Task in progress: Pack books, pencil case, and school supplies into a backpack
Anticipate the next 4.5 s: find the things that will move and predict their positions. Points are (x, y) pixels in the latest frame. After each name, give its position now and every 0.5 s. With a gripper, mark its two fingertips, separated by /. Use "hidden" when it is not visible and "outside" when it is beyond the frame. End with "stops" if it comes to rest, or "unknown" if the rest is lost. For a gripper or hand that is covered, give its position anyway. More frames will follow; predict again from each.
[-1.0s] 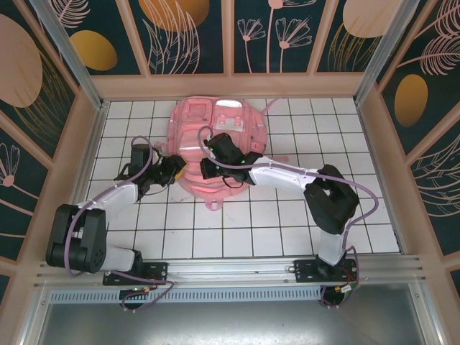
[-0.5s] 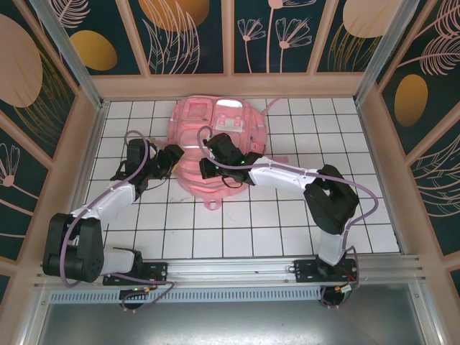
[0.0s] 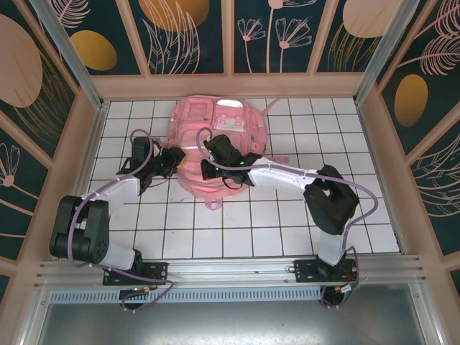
robot's left gripper: (186, 158)/(188, 154) (188, 158)/(188, 157) (188, 162)/(188, 161) (182, 166)/(182, 166) (178, 167)/(185, 161) (131, 143)/(152, 128) (107, 171)/(131, 157) (114, 163)/(139, 155) (118, 163)/(143, 157) (123, 155)/(148, 151)
robot's right gripper: (204, 165)/(204, 165) (237, 161)/(237, 161) (246, 155)/(246, 155) (257, 133)/(257, 133) (250, 147)/(261, 141) (296, 122)/(324, 125) (326, 151)/(351, 160) (316, 156)/(342, 161) (313, 158)/(339, 162) (316, 154)/(341, 159)

